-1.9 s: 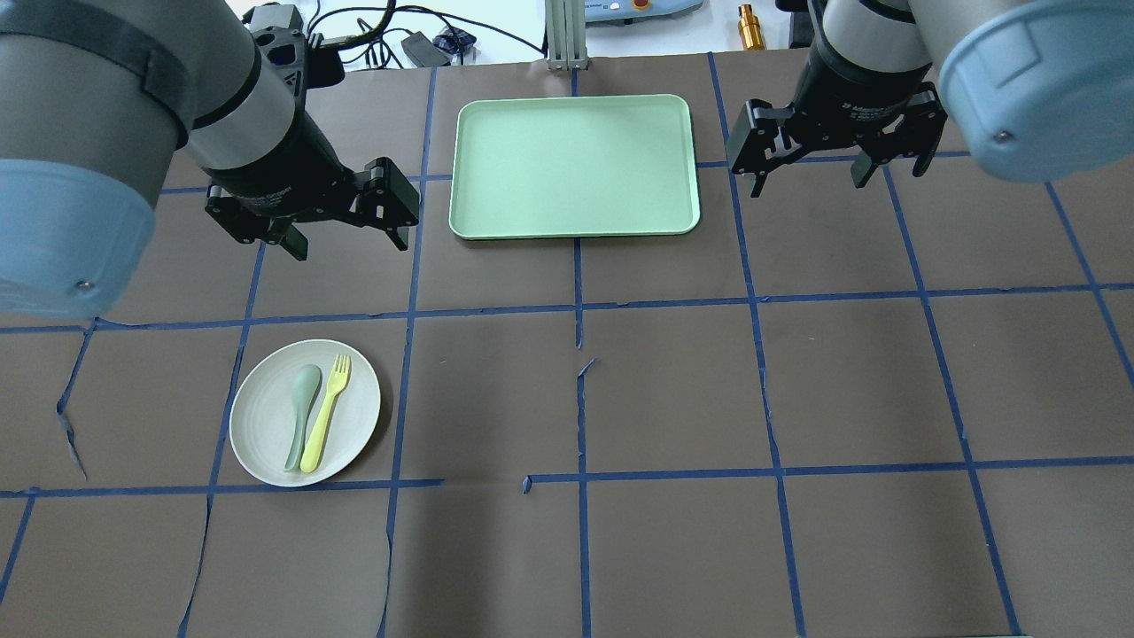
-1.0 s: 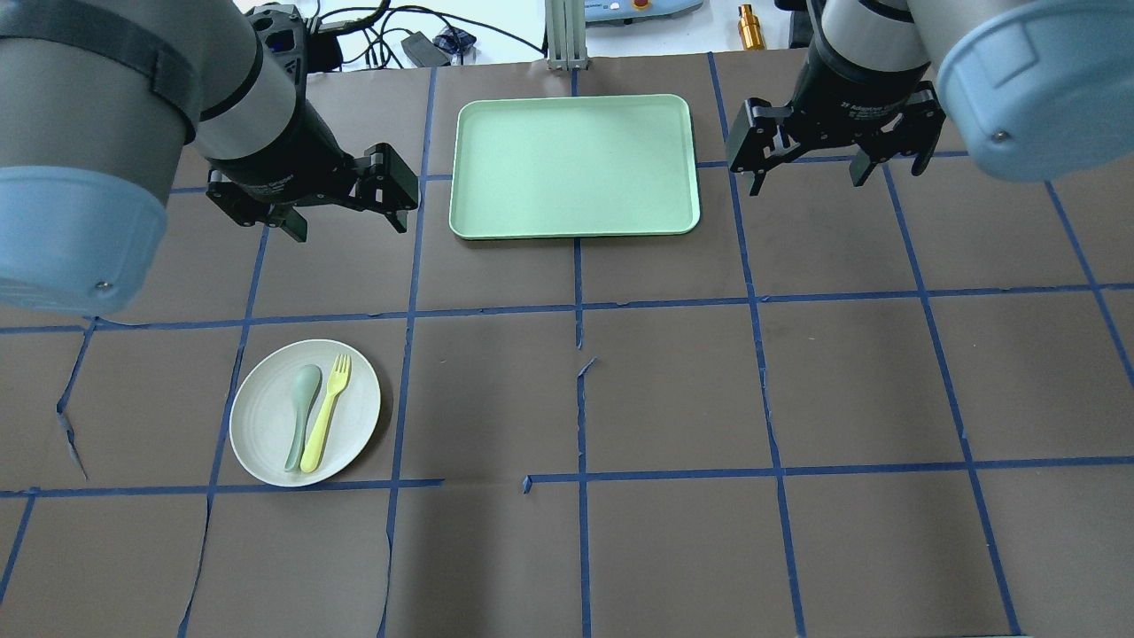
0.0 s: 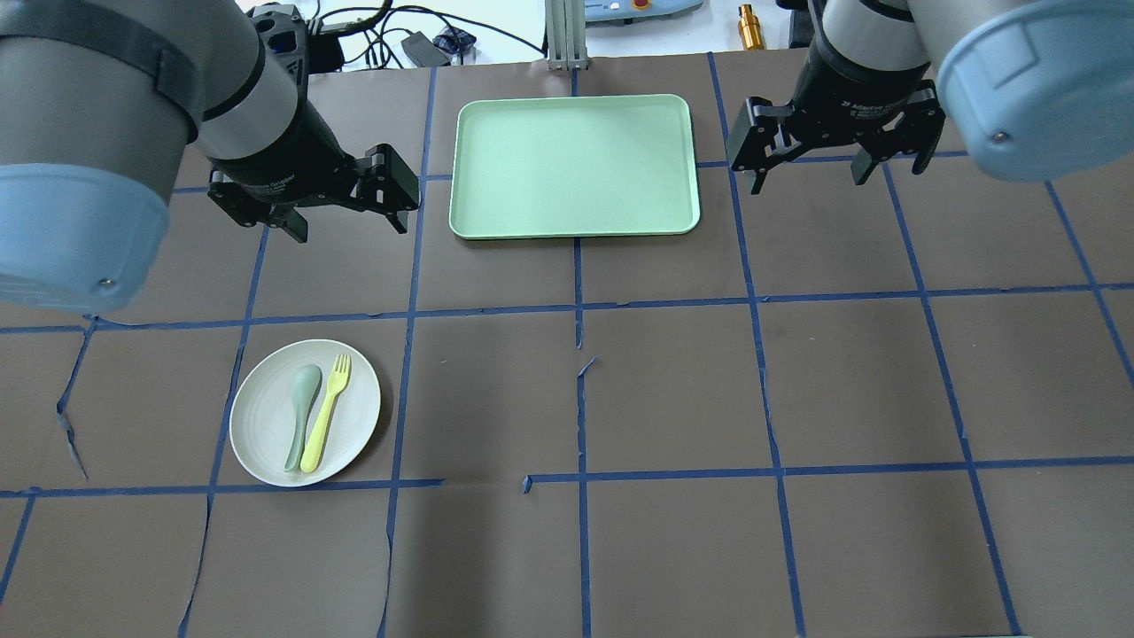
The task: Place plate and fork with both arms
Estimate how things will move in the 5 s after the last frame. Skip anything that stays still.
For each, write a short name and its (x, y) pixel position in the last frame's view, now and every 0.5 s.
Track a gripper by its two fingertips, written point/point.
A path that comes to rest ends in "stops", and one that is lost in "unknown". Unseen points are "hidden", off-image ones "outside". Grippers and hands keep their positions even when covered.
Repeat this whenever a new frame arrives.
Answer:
white round plate: (305, 413) (305, 413) (305, 413) (305, 413) (305, 413) (305, 405) (306, 384) (324, 347) (390, 267) (462, 213) (523, 174)
yellow plastic fork: (326, 413) (326, 413) (326, 413) (326, 413) (326, 413) (327, 405) (329, 384) (347, 347) (411, 268) (478, 214) (537, 175)
pale green spoon: (301, 415) (301, 415) (301, 415) (301, 415) (301, 415) (302, 407) (302, 387) (321, 351) (386, 273) (455, 220) (515, 182)
robot's left gripper: (310, 234)/(400, 224) (307, 230)/(397, 221) (227, 266)/(308, 261) (179, 362)/(244, 357) (203, 416)/(250, 411) (224, 419)/(246, 417) (237, 398)/(241, 397) (247, 365)/(250, 364) (318, 275)/(321, 274) (405, 195)/(408, 194) (465, 168)/(467, 167)

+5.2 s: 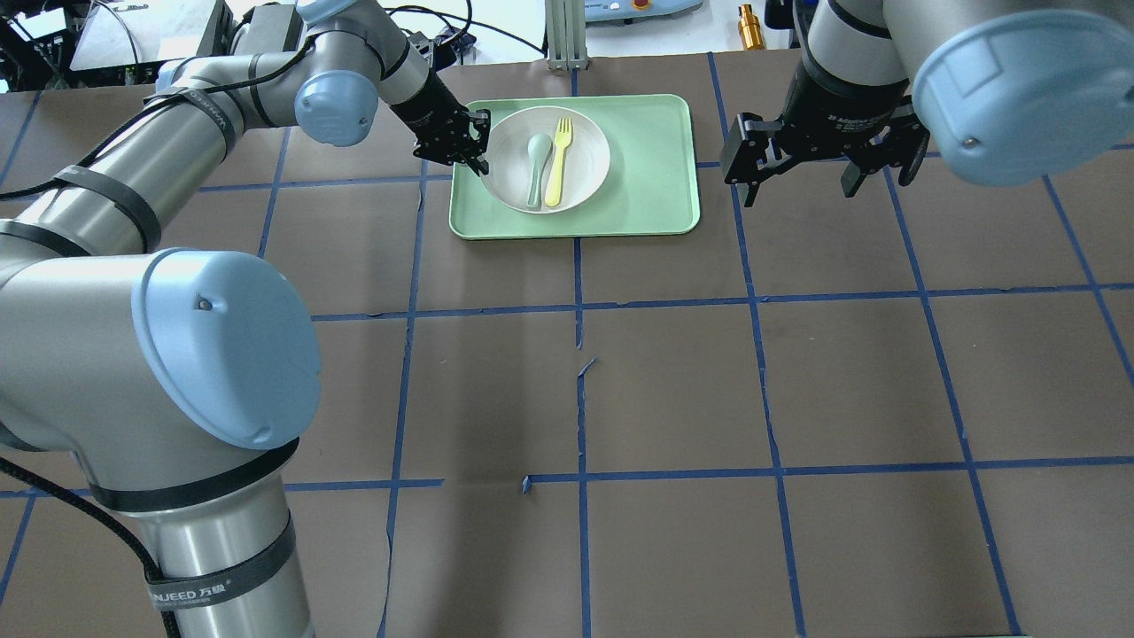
robot's left gripper: (480, 170)/(482, 169) (492, 168)/(496, 167) (475, 170)/(502, 160) (388, 178)/(444, 164) (311, 196)/(383, 185) (272, 207)/(356, 194) (271, 219)/(356, 207) (279, 226)/(363, 215) (280, 232)/(364, 221) stops
robot's right gripper: (752, 197)/(844, 190) (751, 198)/(843, 191) (751, 199)/(843, 191) (752, 198)/(844, 190) (754, 198)/(846, 190) (755, 195)/(847, 187) (685, 164)/(768, 155) (589, 138)/(657, 135) (571, 126)/(625, 138) (564, 138)/(612, 149) (563, 151)/(602, 160)

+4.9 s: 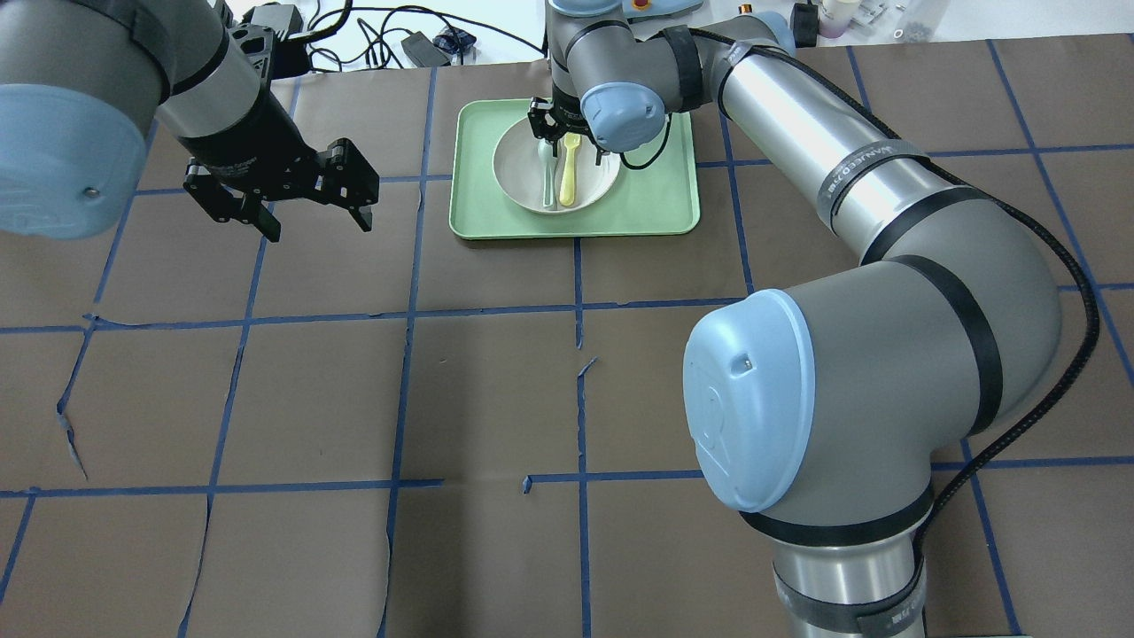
yellow plastic fork: (569, 163) (569, 163) (569, 163) (571, 161) (575, 153) (600, 137) (643, 141) (643, 164) (641, 170) stops
robot's right gripper: (564, 149)/(603, 158) (562, 159)/(595, 166) (564, 165)/(594, 171) (569, 169)/(592, 173) (577, 161)/(582, 162) (594, 136)/(600, 136) (648, 153)/(654, 153) (644, 173)/(649, 173) (647, 178)/(653, 177) (640, 176)/(677, 173) (663, 166)/(727, 160)

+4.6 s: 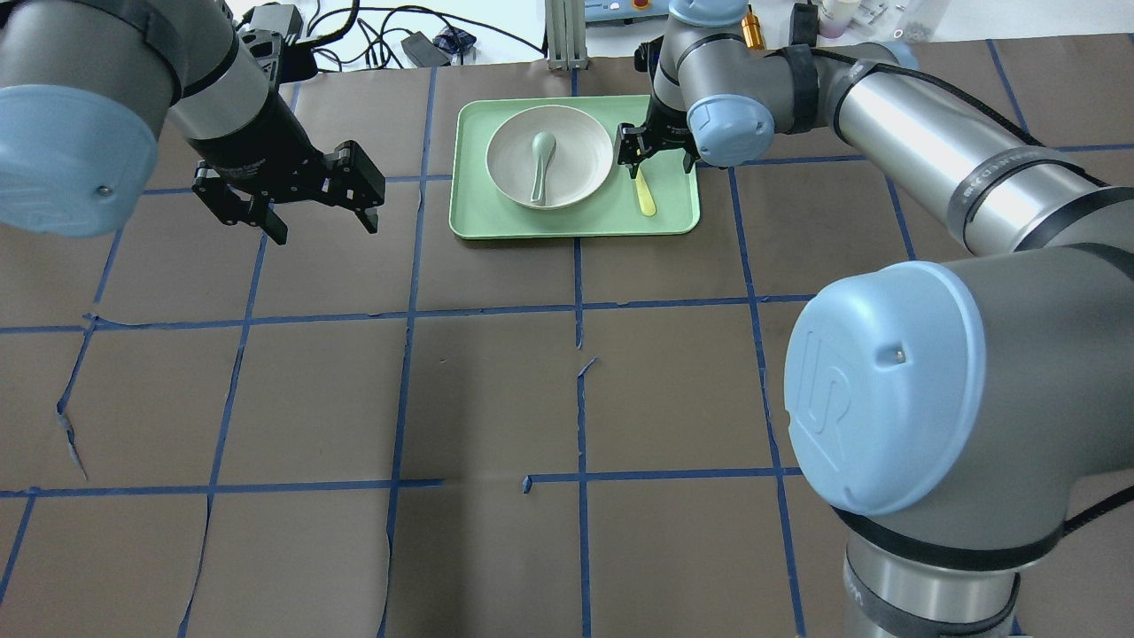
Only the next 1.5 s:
robot's right gripper: (642, 171)/(689, 167) (677, 167)/(745, 161) (738, 192)/(824, 184) (748, 202)/(838, 193)

